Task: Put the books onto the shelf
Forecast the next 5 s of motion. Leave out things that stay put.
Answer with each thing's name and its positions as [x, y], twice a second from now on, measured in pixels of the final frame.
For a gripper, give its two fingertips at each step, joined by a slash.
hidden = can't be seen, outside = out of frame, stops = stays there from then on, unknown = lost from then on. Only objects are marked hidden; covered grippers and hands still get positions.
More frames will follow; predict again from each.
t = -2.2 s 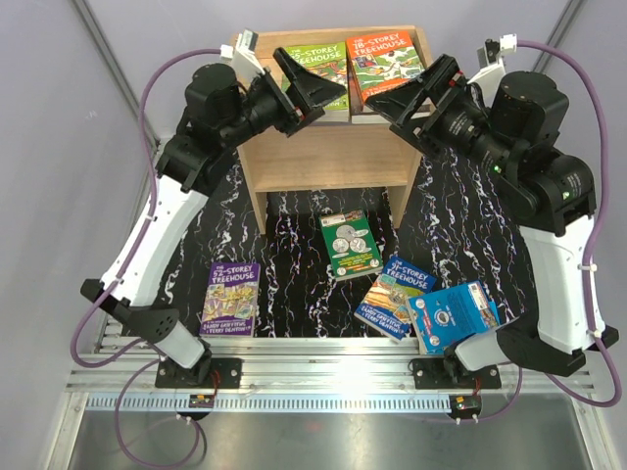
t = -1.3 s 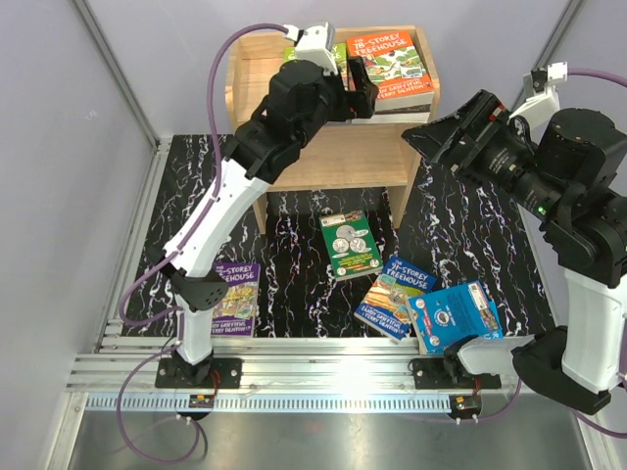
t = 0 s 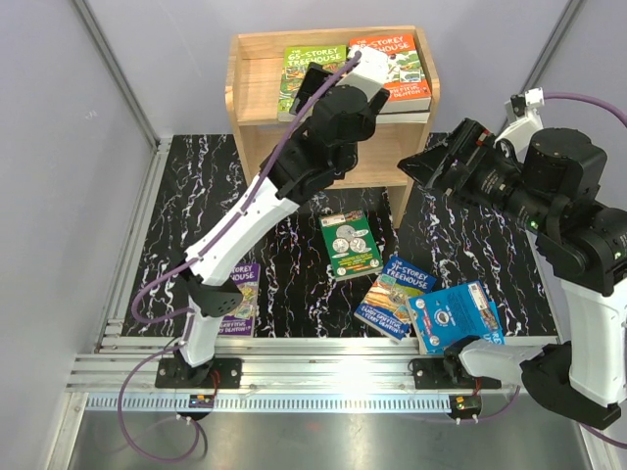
wooden shelf: [331, 118] [331, 118] [325, 121] [320, 124] stops
lime green 65-Storey Treehouse book: [312, 82] [285, 87] [262, 87] [261, 82] [265, 94] [268, 95] [268, 95] [264, 93] stops
orange 78-Storey Treehouse book: [391, 73] [391, 73] [383, 78] [377, 83] stops
black-covered book: [387, 85] [387, 85] [380, 90] [374, 95] stops
robot's left gripper: [308, 89]/[350, 104] [278, 96]/[320, 104] [253, 103]/[297, 101] [241, 104]/[285, 93] [249, 105]/[297, 98] [228, 117]/[267, 107] [294, 153]/[314, 149] [248, 140]/[267, 132] [247, 194]/[275, 185] [249, 279]/[282, 270] [229, 290]/[262, 286]
robot's right gripper: [402, 162]/[432, 176] [398, 162]/[427, 176] [388, 166]/[416, 181] [383, 172]/[411, 187] [385, 180]/[413, 195] [385, 182]/[413, 197] [385, 185]/[414, 200] [394, 186]/[423, 200] [381, 201]/[411, 212] [351, 265]/[379, 277] [342, 259]/[369, 272]

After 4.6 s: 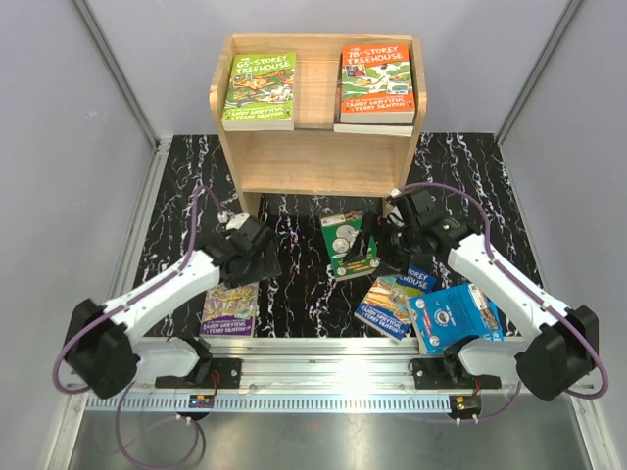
purple 52-Storey Treehouse book: [230, 299] [228, 299] [250, 302] [280, 303] [318, 295] [315, 295] [318, 295] [316, 256] [311, 194] [284, 101] [259, 75]
robot's left gripper: [239, 284]/[272, 274] [226, 290]/[256, 286] [236, 280]/[236, 280] [298, 276]/[301, 275] [279, 281]/[311, 272] [283, 312]/[312, 303] [294, 310]/[320, 300] [267, 292]/[295, 282] [267, 233]/[289, 223] [258, 225]/[277, 215] [250, 237]/[270, 226]
robot's right gripper: [346, 261]/[373, 274] [343, 260]/[369, 272] [343, 259]/[370, 272] [341, 259]/[369, 271] [336, 269]/[363, 281] [321, 285]/[347, 295] [328, 291]/[331, 292] [338, 273]/[341, 274] [332, 197]/[335, 198] [307, 105]/[309, 107] [282, 43]/[300, 67]

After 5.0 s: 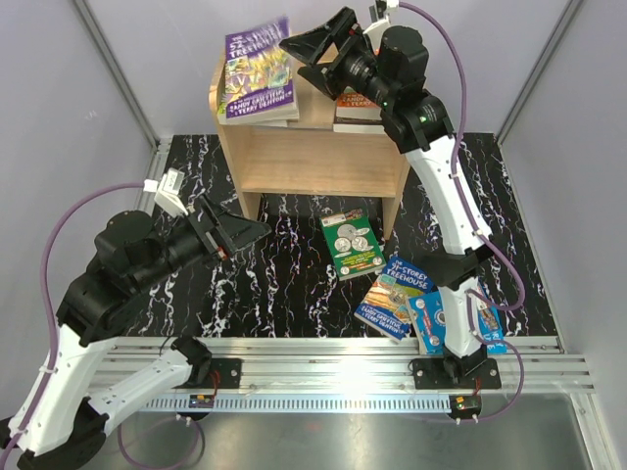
wooden shelf: [319, 124] [319, 124] [319, 124] [319, 124] [319, 124] [319, 124] [320, 123] [323, 116] [326, 112] stops
orange 78-Storey Treehouse book: [375, 80] [375, 80] [375, 80] [375, 80] [375, 80] [375, 80] [376, 79] [379, 69] [381, 63] stops
black-covered book: [374, 95] [374, 95] [374, 95] [374, 95] [374, 95] [374, 95] [375, 93] [378, 84] [380, 78] stops
purple 52-Storey Treehouse book: [259, 74] [266, 79] [267, 79] [267, 80] [265, 79] [265, 79] [265, 79] [268, 76] stops
robot's left gripper: [250, 237]/[270, 226] [259, 222]/[282, 210] [286, 107]/[300, 102] [334, 79]/[336, 78] [292, 71]/[294, 71] [250, 58]/[266, 52] [269, 248]/[300, 240] [294, 277]/[323, 266] [317, 265]/[343, 253] [329, 265]/[353, 251] [330, 278]/[353, 264]
robot's right gripper: [282, 46]/[299, 70] [296, 37]/[315, 61] [369, 63]/[390, 82] [391, 134]/[415, 151] [404, 148]/[428, 164] [395, 161]/[423, 174] [361, 210]/[391, 224] [357, 248]/[387, 258] [358, 250]/[387, 259] [355, 249]/[373, 256] [362, 260]/[366, 262]

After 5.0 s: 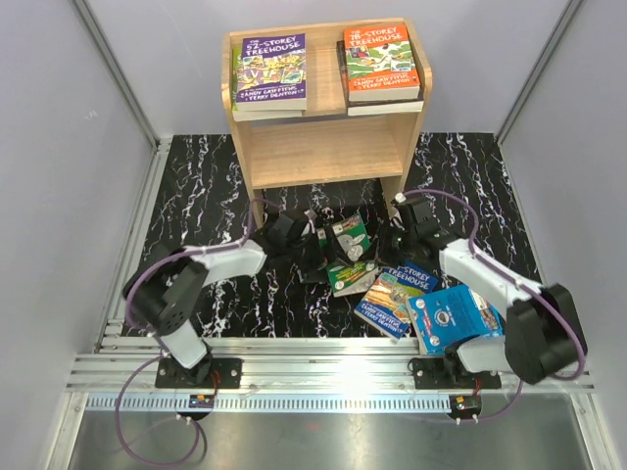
dark green book with silver medals: [348, 256] [345, 197] [312, 175] [287, 163] [282, 158] stops
dark blue 91-Storey Treehouse book: [396, 298] [396, 298] [396, 298] [396, 298] [396, 298] [396, 298] [396, 298] [396, 298] [392, 298] [382, 301] [365, 307]
robot's left gripper: [329, 278]/[352, 264] [287, 260]/[311, 249] [253, 279]/[279, 267] [238, 292]/[266, 284] [243, 292]/[272, 287] [253, 283]/[282, 278] [292, 283]/[322, 281] [337, 303]/[367, 303] [332, 307]/[361, 307] [345, 302]/[374, 303] [329, 298]/[358, 300]
robot's right gripper: [362, 261]/[367, 262] [362, 208]/[367, 210] [329, 176]/[334, 179] [296, 174]/[301, 178] [285, 152]/[306, 171] [306, 164]/[332, 181] [368, 242]/[397, 261] [424, 269]/[450, 293] [410, 255]/[434, 277] [387, 264]/[409, 284] [381, 282]/[409, 299]

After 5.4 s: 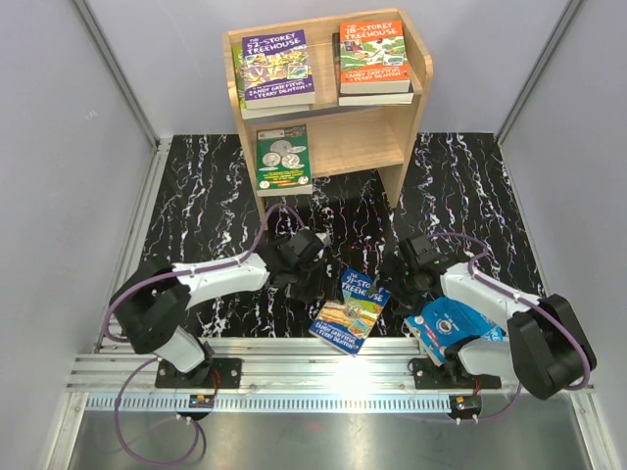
dark blue 91-Storey Treehouse book: [350, 311] [348, 312] [355, 302] [345, 286] [336, 279] [339, 252] [339, 224] [335, 203] [331, 199] [324, 215] [308, 209]
robot's left gripper: [313, 300]/[342, 301] [323, 309]/[350, 307] [322, 304]/[349, 303] [322, 272]/[341, 271] [332, 268]/[335, 268] [335, 235]/[337, 234] [334, 204]/[334, 201] [322, 185]/[320, 182] [321, 179]/[319, 175] [292, 206]/[301, 196] [226, 235]/[249, 222]
robot's right gripper: [369, 294]/[395, 312] [363, 299]/[372, 306] [375, 292]/[380, 294] [365, 269]/[369, 272] [352, 261]/[371, 280] [361, 265]/[381, 282] [341, 229]/[350, 246] [356, 237]/[360, 250] [347, 215]/[348, 224] [345, 235]/[347, 238] [315, 212]/[319, 216]

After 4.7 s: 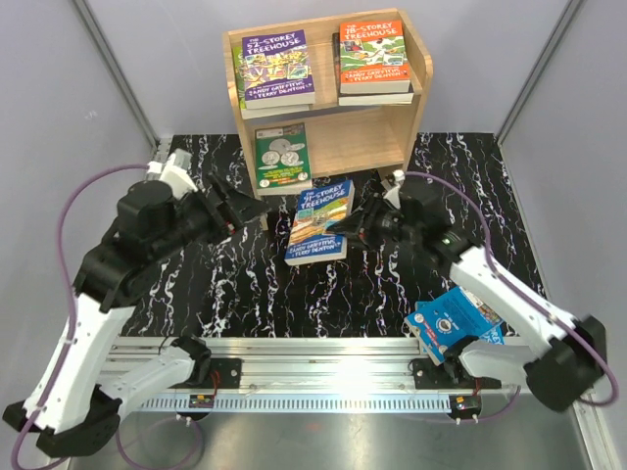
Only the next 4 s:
dark blue 91-Storey Treehouse book: [320, 222] [312, 200] [308, 182] [286, 166] [288, 157] [303, 159] [300, 156] [292, 153] [292, 154]
robot's left gripper: [247, 220]/[268, 205] [225, 241]/[249, 228] [238, 236]/[264, 224] [241, 235]/[267, 224] [243, 236]/[269, 226] [250, 237]/[275, 226] [251, 237]/[276, 226] stops
robot's right gripper: [330, 230]/[333, 234] [321, 209]/[325, 213] [318, 188]/[322, 192] [294, 174]/[298, 178] [288, 145]/[299, 169] [321, 147]/[337, 172] [314, 158]/[318, 164] [318, 160]/[343, 181] [333, 172]/[334, 173]

